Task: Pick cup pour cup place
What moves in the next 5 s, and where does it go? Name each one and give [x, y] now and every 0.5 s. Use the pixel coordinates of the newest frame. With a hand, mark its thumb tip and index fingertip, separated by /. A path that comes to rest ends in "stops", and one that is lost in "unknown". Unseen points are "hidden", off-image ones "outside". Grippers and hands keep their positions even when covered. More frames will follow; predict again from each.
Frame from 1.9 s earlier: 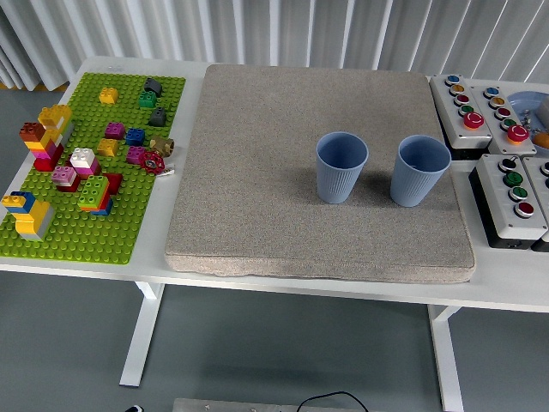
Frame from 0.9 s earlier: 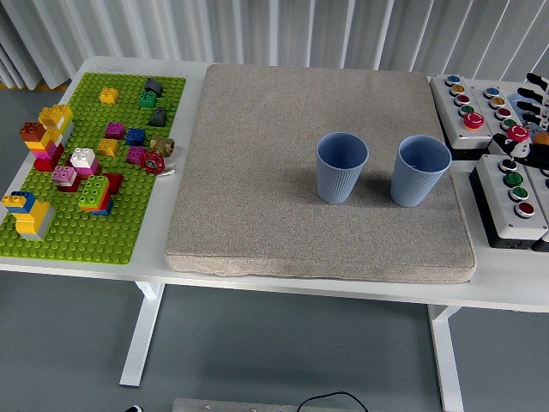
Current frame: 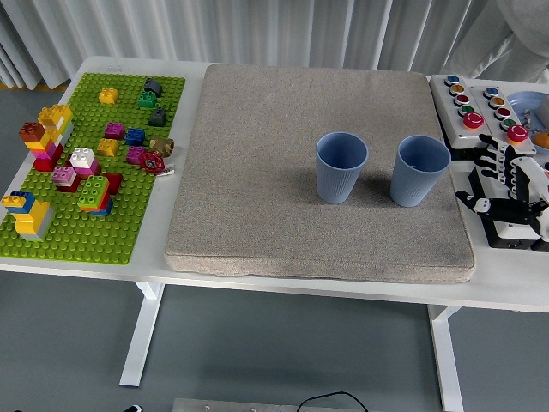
robot hand: [457, 194]/[479, 136] [442, 195]/[463, 139] [433, 192]/[453, 138] [428, 189]/[448, 136] [428, 186]/[447, 134] [430, 191]/[448, 141] [424, 200]/[442, 151] [412, 204]/[431, 157] [407, 199]/[427, 155] [402, 194]/[423, 150] [397, 191]/[417, 149]

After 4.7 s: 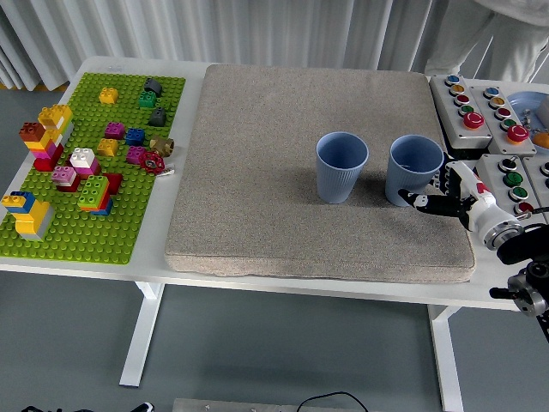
blue ribbed cup: [413, 169] [412, 169] [410, 169] [409, 168] [408, 167] [408, 166] [410, 162] [412, 151] [406, 140] [399, 137] [398, 131]
robot hand: [400, 192]/[420, 149] [395, 190]/[415, 149] [392, 188]/[412, 147] [391, 184]/[411, 145] [391, 182]/[410, 144] [391, 182]/[411, 143] [393, 178]/[413, 138] [396, 169]/[416, 127] [391, 163]/[410, 116] [386, 161]/[401, 112] [387, 156]/[399, 105]
human hand on the left: outside outside outside outside outside outside [277, 15]/[272, 20] [255, 29]/[252, 35] [260, 29]/[257, 36] [259, 25]/[254, 32] outside
human hand on the right: outside outside outside [534, 30]/[536, 38] [493, 44]/[495, 52] [456, 62]/[456, 69] [448, 51]/[450, 57] [431, 38]/[433, 42] [437, 37]/[443, 37] [437, 38]/[443, 37] outside

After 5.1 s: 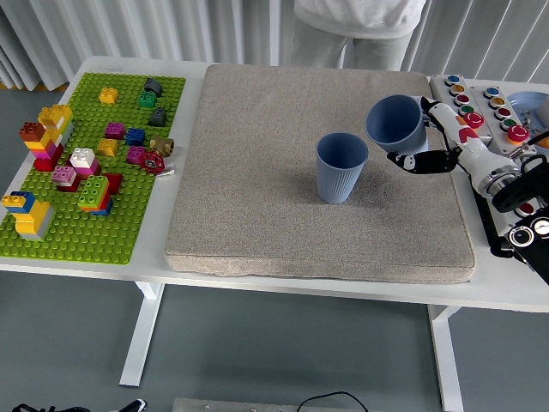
blue ribbed cup: [398, 130] [397, 127] [394, 126] [389, 128] [389, 126] [389, 123] stops
robot hand: [388, 154]/[399, 104] [387, 153]/[395, 101] [385, 154]/[389, 100] [383, 157]/[382, 102] [382, 155]/[381, 100] [382, 151]/[378, 95] [382, 150]/[375, 94] [382, 152]/[371, 95] stops

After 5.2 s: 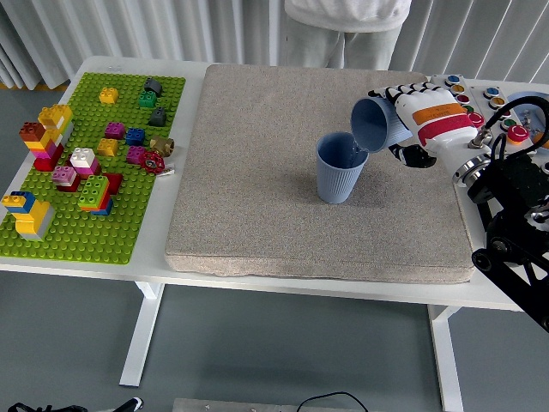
blue ribbed cup: [389, 122] [388, 124] [387, 122] [389, 118] [391, 113] [389, 115] [388, 117] [389, 114] [388, 111] [392, 111] [407, 116]
robot hand: [390, 146]/[370, 94] [390, 147]/[367, 96] [390, 145]/[366, 95] [392, 141]/[367, 90] [395, 136]/[369, 86] [392, 139]/[367, 88] [388, 142]/[368, 90] [385, 142]/[374, 87] [379, 137]/[385, 85] [378, 133]/[401, 87] [390, 135]/[417, 94]

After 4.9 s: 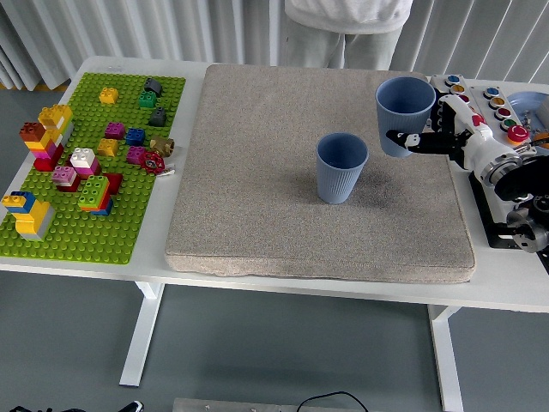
blue ribbed cup: [404, 115] [420, 122] [426, 136] [414, 156] [412, 161] [419, 163] [421, 168] [420, 177] stops
robot hand: [387, 134]/[414, 93] [401, 140]/[429, 100] [408, 154]/[435, 114] [396, 175]/[420, 133] [394, 179]/[418, 138] [400, 180]/[424, 140] [402, 185]/[426, 145] [401, 192]/[425, 153] stops

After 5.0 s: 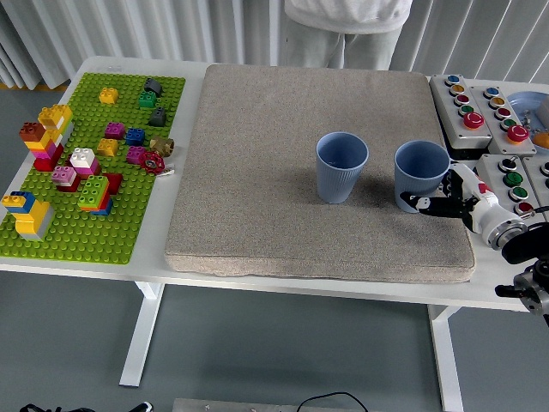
robot hand: [401, 195]/[424, 153] [400, 193]/[424, 149] [407, 188]/[431, 140] [417, 190]/[441, 142] [425, 187]/[446, 148] [442, 170]/[460, 146] [476, 155]/[496, 127] [525, 76]/[547, 41] [536, 18]/[547, 0] [522, 6]/[540, 0] [497, 15]/[515, 0]

